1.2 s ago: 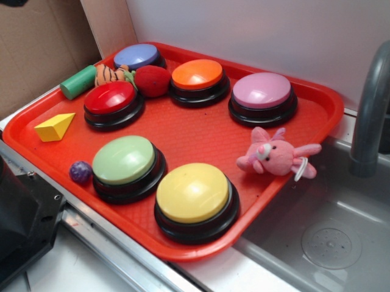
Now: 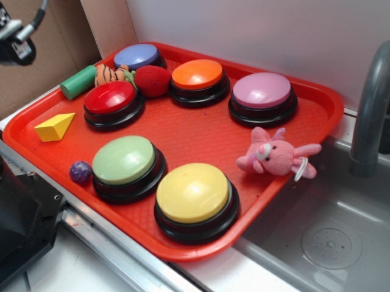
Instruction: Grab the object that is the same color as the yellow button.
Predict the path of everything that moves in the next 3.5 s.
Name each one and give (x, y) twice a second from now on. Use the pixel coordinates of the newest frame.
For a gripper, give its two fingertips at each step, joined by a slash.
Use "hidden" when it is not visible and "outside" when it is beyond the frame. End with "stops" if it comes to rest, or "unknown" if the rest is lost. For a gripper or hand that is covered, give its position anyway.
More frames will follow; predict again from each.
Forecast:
yellow wedge block: (55, 127) (55, 127) (55, 127) (55, 127) (54, 127) (51, 123) (55, 88) (71, 50)
robot's right gripper: outside/(24, 60) outside/(40, 90) (7, 110)/(49, 109) (24, 125)/(63, 123) (37, 133)/(74, 130) (43, 135)/(72, 134) (42, 97)/(74, 97) (73, 55)/(107, 52)

